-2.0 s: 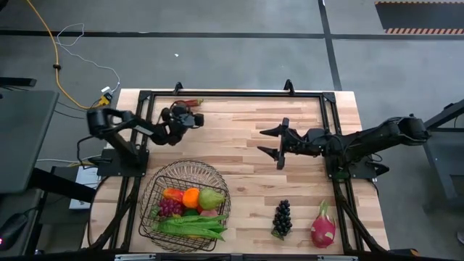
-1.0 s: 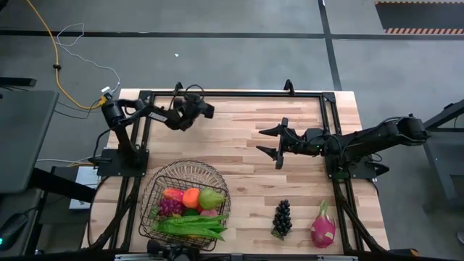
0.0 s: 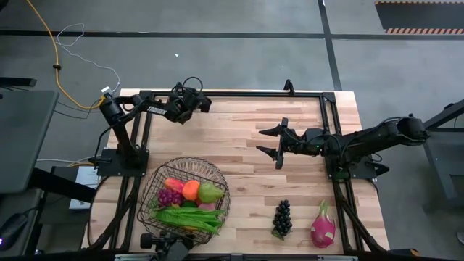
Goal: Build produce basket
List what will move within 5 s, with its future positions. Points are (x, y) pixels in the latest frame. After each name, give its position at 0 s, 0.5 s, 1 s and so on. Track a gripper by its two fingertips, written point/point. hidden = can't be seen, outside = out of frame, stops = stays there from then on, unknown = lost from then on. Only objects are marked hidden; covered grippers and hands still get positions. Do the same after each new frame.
red chili pepper: hidden hidden hidden hidden hidden (199, 126) hidden hidden hidden hidden (197, 117)
robot's left gripper: (193, 96)/(193, 96) (192, 101)/(192, 101) (194, 114)/(194, 114) (204, 124)/(204, 124) (203, 123)/(204, 125) (197, 118)/(201, 131) (196, 119)/(195, 133) (194, 120)/(193, 134) (194, 124)/(193, 133) (192, 120)/(192, 123) (199, 115)/(200, 119)

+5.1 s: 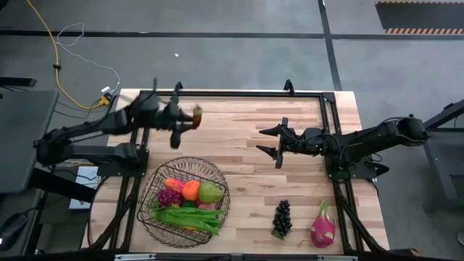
red chili pepper: (197, 117) (189, 131) (185, 145) (181, 159) (178, 173) (176, 188) (183, 197) stops
robot's left gripper: (199, 120)/(199, 124) (193, 139)/(193, 143) (193, 140)/(193, 144) (191, 152)/(190, 156) (183, 178)/(180, 183) (180, 186)/(176, 194) (183, 177)/(180, 187) (201, 146)/(200, 155) (195, 131)/(195, 137) stops
robot's right gripper: (256, 145)/(258, 132) (256, 145)/(258, 132) (256, 145)/(258, 132) (256, 145)/(258, 132) (256, 146)/(258, 132) (256, 146)/(258, 132) (256, 145)/(258, 132) (256, 145)/(258, 132) (256, 145)/(258, 132) (256, 145)/(258, 132) (256, 159)/(254, 145)

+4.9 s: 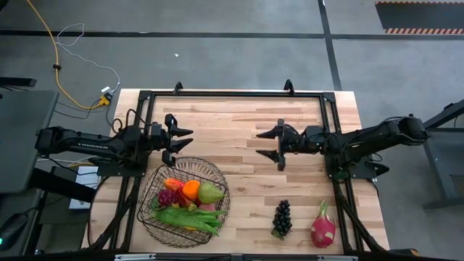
black grape bunch: (282, 220) (282, 220) (282, 220) (282, 220) (282, 220) (282, 220) (281, 219) (279, 216) (278, 209) (269, 195) (257, 180)
robot's right gripper: (255, 150)/(256, 137) (280, 191)/(282, 178) (299, 225)/(305, 214) (294, 237)/(299, 225) (289, 238)/(295, 227) (289, 233)/(293, 225) (287, 227)/(289, 224) (287, 224)/(287, 223) (281, 214)/(281, 214) (261, 178)/(261, 178) (246, 161)/(246, 161)

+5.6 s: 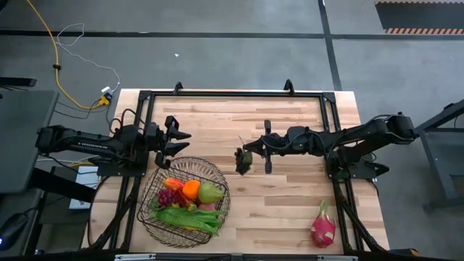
black grape bunch: (243, 161) (243, 156) (243, 150) (236, 155) (227, 161) (218, 169) (203, 182) (192, 192) (184, 199) (177, 196) (177, 191)
robot's right gripper: (243, 147)/(243, 147) (243, 147)/(243, 147) (243, 147)/(243, 147) (243, 144)/(243, 144) (235, 144)/(235, 144) (213, 167)/(213, 167) (191, 181)/(191, 181) (189, 181)/(189, 181) (184, 188)/(184, 188) (170, 188)/(170, 188) (170, 185)/(170, 185)

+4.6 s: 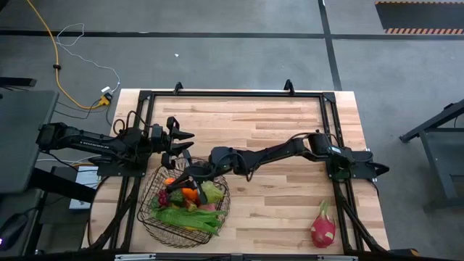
robot's right gripper: (170, 187)/(170, 187) (170, 185)/(170, 185) (169, 185)/(168, 185) (171, 187)/(171, 187) (175, 190)/(172, 180) (209, 183)/(205, 172) (250, 165)/(249, 152) (265, 161)/(263, 149) (264, 161)/(262, 149) (306, 184)/(314, 178) (318, 203)/(328, 199)

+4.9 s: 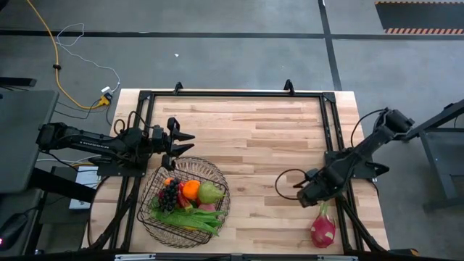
pink dragon fruit: (323, 228) (323, 228) (323, 228) (323, 226) (325, 220) (293, 187) (266, 158) (257, 149) (250, 142) (249, 145) (246, 153)
robot's left gripper: (195, 138)/(194, 144) (195, 138)/(194, 144) (195, 138)/(194, 144) (195, 138)/(194, 144) (195, 138)/(194, 144) (195, 137)/(194, 144) (193, 138)/(192, 144) (200, 138)/(199, 143) (211, 142)/(211, 146) (211, 142)/(211, 146) (207, 130)/(207, 134)
robot's right gripper: (314, 202)/(325, 198) (319, 209)/(330, 207) (319, 211)/(329, 208) (323, 209)/(324, 208) (316, 203)/(316, 203) (288, 176)/(288, 176) (263, 146)/(263, 146) (253, 137)/(253, 137) (252, 136)/(252, 136) (251, 138)/(251, 138) (247, 147)/(247, 147)

